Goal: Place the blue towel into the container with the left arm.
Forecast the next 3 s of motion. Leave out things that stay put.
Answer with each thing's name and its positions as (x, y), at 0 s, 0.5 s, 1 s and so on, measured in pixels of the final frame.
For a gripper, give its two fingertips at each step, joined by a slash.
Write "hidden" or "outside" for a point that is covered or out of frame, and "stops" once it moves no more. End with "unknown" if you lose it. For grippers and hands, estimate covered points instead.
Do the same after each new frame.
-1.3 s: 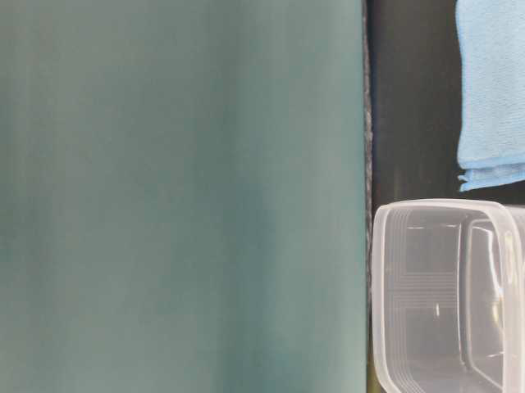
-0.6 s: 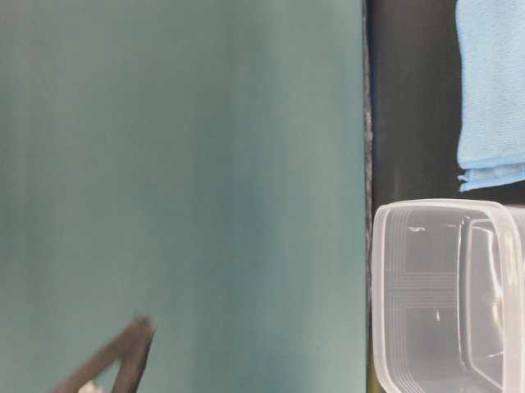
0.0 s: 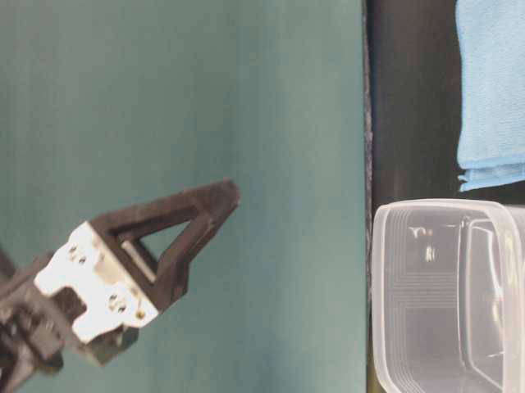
blue towel: (495, 86) (495, 86) (495, 86) (495, 86) (476, 70) (366, 141) (330, 265)
black robot gripper: (237, 195)/(232, 184) (333, 148)/(330, 142) (429, 101)/(428, 101) (523, 54)/(523, 59) (470, 45)/(467, 50) (342, 139)/(338, 143) (303, 290)/(300, 287)

